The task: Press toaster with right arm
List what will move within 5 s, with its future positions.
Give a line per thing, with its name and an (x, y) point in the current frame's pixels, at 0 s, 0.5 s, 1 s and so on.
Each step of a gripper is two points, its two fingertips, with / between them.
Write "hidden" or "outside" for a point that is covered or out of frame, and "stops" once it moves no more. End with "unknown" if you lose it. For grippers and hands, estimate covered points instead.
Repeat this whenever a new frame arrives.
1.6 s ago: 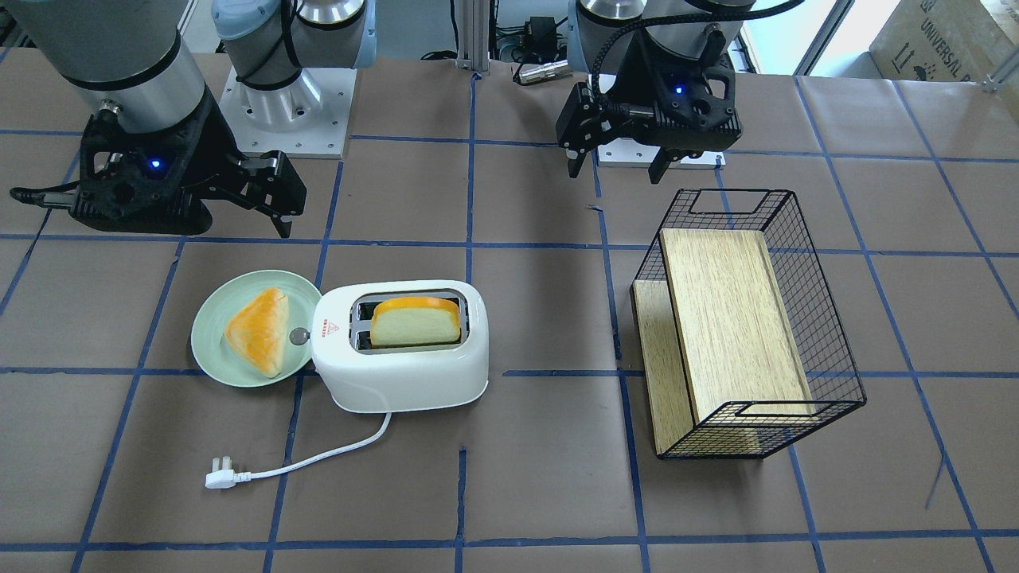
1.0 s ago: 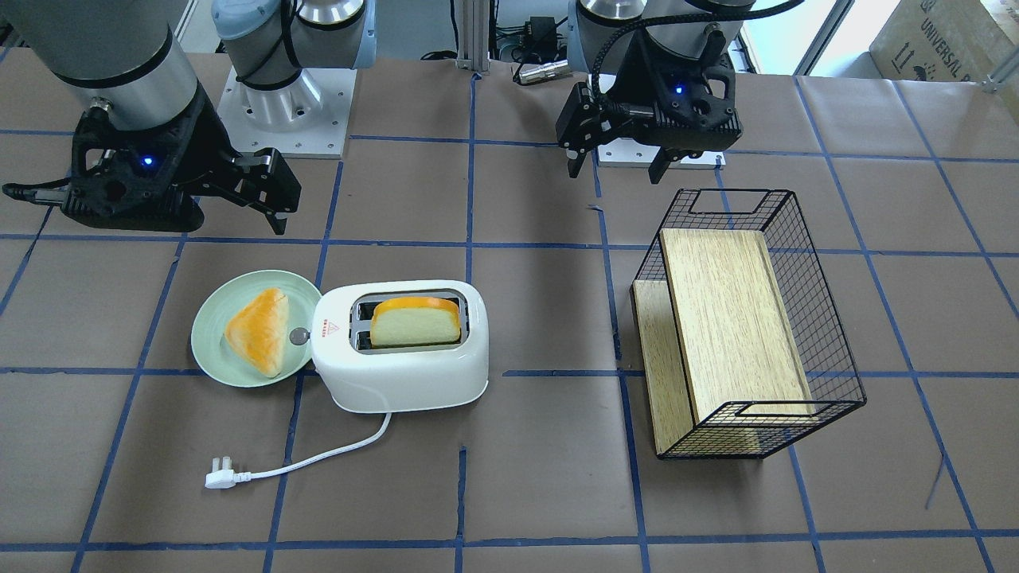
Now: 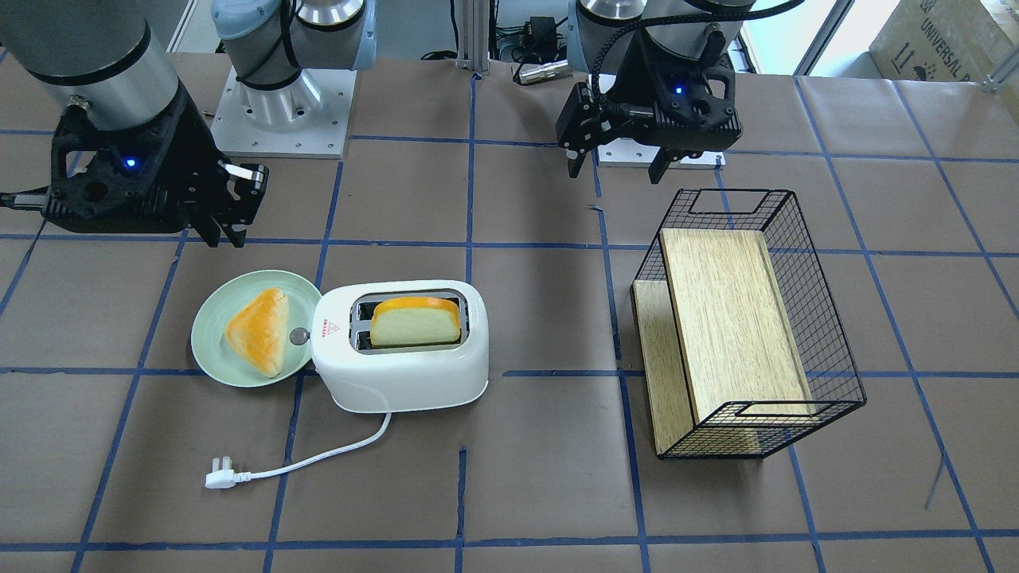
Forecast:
left gripper: (239, 245)/(213, 245) (251, 271)/(232, 272) (262, 297)/(251, 300) (279, 314)/(271, 318) (291, 322)/(283, 325) (295, 328)/(287, 330) (298, 333)/(290, 335) (300, 338)/(292, 340) (300, 343)/(292, 345) (301, 349)/(293, 350) (301, 353)/(294, 354)

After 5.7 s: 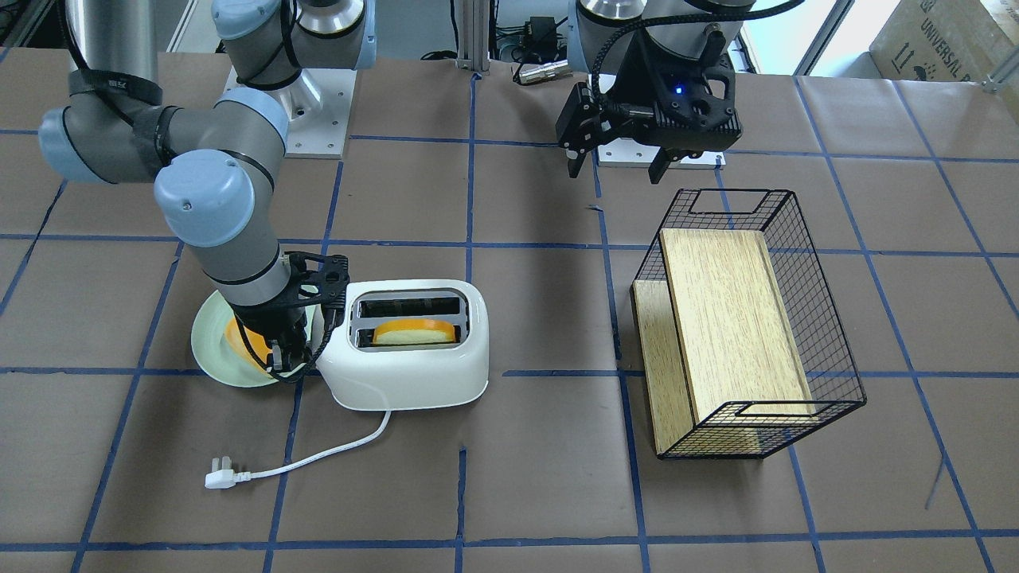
bread slice with orange crust: (414, 345) (414, 345) (414, 345) (415, 335) (416, 325) stops
left gripper: (303, 358)/(295, 360) (303, 358)/(295, 360) (303, 358)/(295, 360) (297, 340)/(289, 342) (290, 316)/(282, 319) (283, 285)/(273, 288) (276, 253)/(264, 256) (272, 227)/(249, 231) (281, 225)/(212, 229) (284, 228)/(211, 230) (287, 231)/(210, 231)

